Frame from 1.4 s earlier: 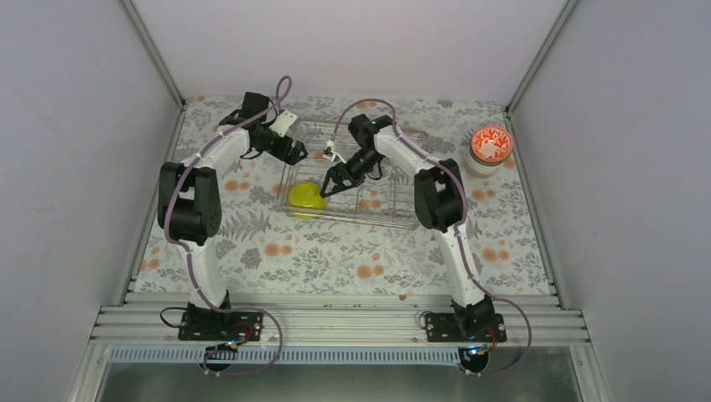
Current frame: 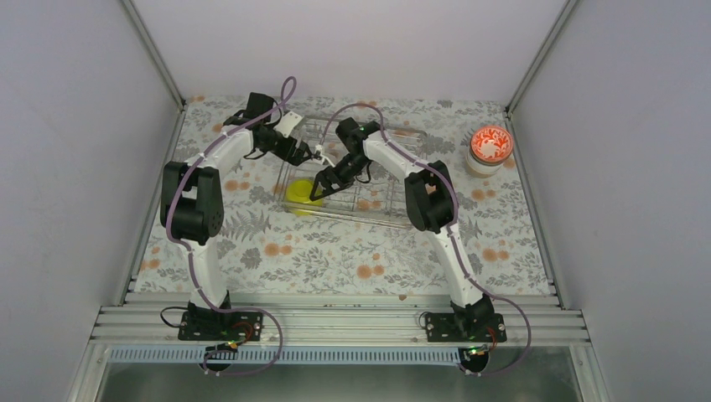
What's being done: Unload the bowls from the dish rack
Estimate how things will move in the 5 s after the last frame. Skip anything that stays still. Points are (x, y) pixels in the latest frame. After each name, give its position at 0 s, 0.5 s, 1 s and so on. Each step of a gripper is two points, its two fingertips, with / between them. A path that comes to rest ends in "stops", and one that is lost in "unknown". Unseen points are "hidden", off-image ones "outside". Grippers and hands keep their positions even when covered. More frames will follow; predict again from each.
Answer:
robot's right gripper: (312, 200)/(325, 195) (309, 198)/(323, 194) (307, 199)/(322, 194) (307, 202)/(322, 195) (306, 200)/(321, 194) (302, 192)/(317, 187) (298, 194)/(313, 188) (294, 198)/(310, 190) (308, 196)/(326, 187) (304, 197)/(322, 192) (299, 195)/(317, 194)

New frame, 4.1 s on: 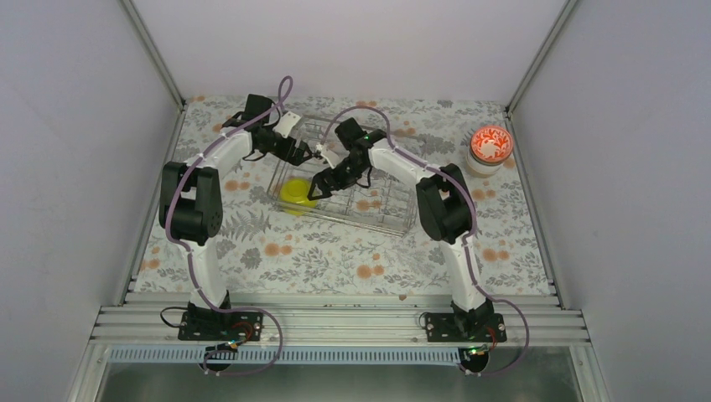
yellow-green bowl: (297, 194) (297, 194) (297, 194) (296, 198) (293, 203) (292, 205) (292, 205) (290, 209) (287, 214) stops
wire dish rack: (347, 174) (346, 175) (345, 175) (344, 179) (343, 183) (342, 185) (342, 185) (340, 190) (337, 197) stops
robot's right gripper: (309, 198)/(327, 191) (302, 197)/(320, 194) (298, 194)/(316, 194) (297, 194)/(314, 195) (296, 195)/(311, 197) (296, 197)/(312, 202) (298, 204)/(317, 203) (295, 219)/(312, 211) (286, 211)/(302, 202) (283, 212)/(299, 203) (286, 223)/(303, 212)

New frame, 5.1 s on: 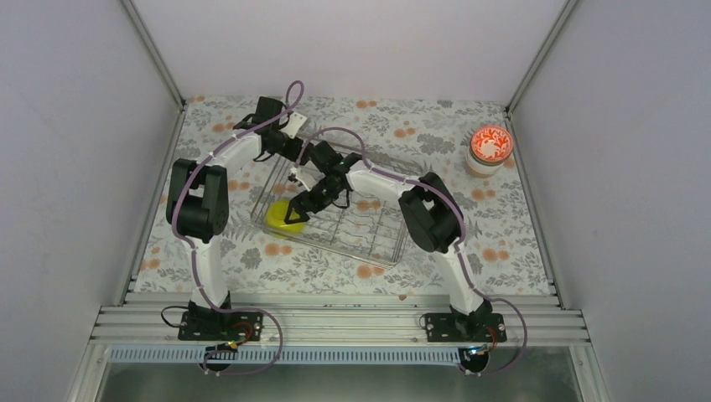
yellow-green bowl: (283, 219) (280, 222) (277, 224) (273, 223) (272, 223) (276, 221) (288, 213) (347, 172) (398, 137) hidden (496, 145)
robot's left gripper: (290, 142)/(314, 155) (290, 141)/(314, 154) (289, 141)/(314, 154) (289, 142)/(314, 155) (289, 142)/(314, 155) (289, 141)/(314, 154) (284, 140)/(309, 153) (277, 139)/(303, 151) (263, 118)/(290, 131) (231, 108)/(261, 121) (201, 118)/(235, 128)
robot's right gripper: (286, 223)/(302, 212) (276, 223)/(291, 213) (272, 226)/(285, 217) (267, 233)/(277, 223) (272, 238)/(275, 235) (272, 236)/(273, 235) (283, 236)/(283, 235) (336, 187)/(336, 186) (405, 150)/(406, 149) (470, 144)/(472, 143) (488, 149)/(490, 149)

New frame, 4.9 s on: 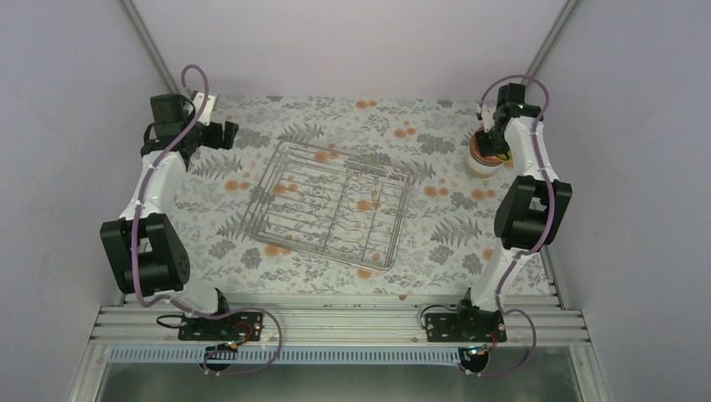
robot's left gripper: (204, 117)/(237, 127) (195, 118)/(230, 127) (199, 120)/(233, 129) (203, 121)/(236, 129) (225, 128)/(253, 140) (242, 142)/(266, 152) (245, 162)/(269, 171) (267, 184)/(269, 185) (266, 193)/(267, 194) (259, 181)/(260, 181) (266, 185)/(267, 185)
robot's right gripper: (488, 151)/(490, 151) (486, 146)/(487, 146) (470, 153)/(487, 149) (470, 133)/(489, 129) (408, 171)/(422, 162) (420, 171)/(436, 161) (424, 179)/(440, 169) (425, 176)/(440, 168) (424, 176)/(438, 168) (423, 180)/(437, 172) (422, 182)/(436, 174)

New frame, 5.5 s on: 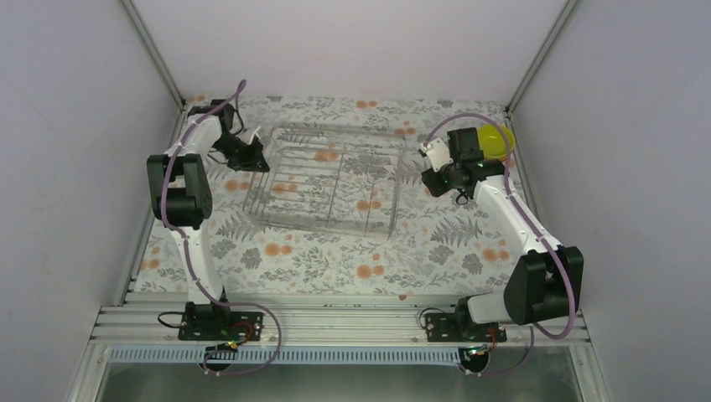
wire dish rack: (325, 180) (323, 154) (323, 139) (326, 141) (321, 141) (319, 141) (319, 141) (319, 141) (319, 141) (327, 169) (333, 188)
robot's left gripper: (267, 170)/(268, 170) (260, 143)/(261, 143) (267, 137)/(268, 136) (267, 135)/(268, 135) (259, 129)/(264, 129) (251, 97)/(275, 97) (200, 107)/(236, 114) (188, 121)/(225, 126) (190, 123)/(226, 128) stops
robot's right gripper: (424, 180)/(437, 173) (430, 170)/(444, 162) (429, 171)/(442, 164) (428, 171)/(441, 164) (426, 171)/(440, 164) (418, 168)/(435, 159) (384, 146)/(398, 141) (384, 149)/(394, 146) (385, 146)/(391, 144) (391, 151)/(392, 151) (404, 180)/(405, 180)

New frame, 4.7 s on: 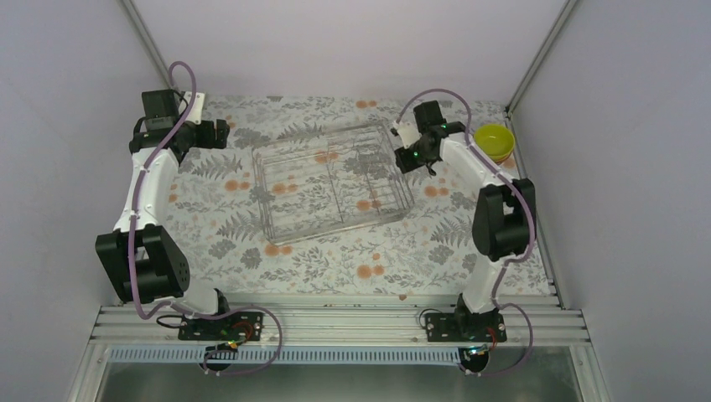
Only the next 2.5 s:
wire dish rack: (331, 183) (334, 193) (337, 203) (339, 209) stops
robot's right gripper: (398, 167)/(398, 167) (406, 184)/(406, 183) (397, 193)/(423, 180) (389, 153)/(414, 138) (455, 98)/(497, 86) (467, 116)/(506, 110)

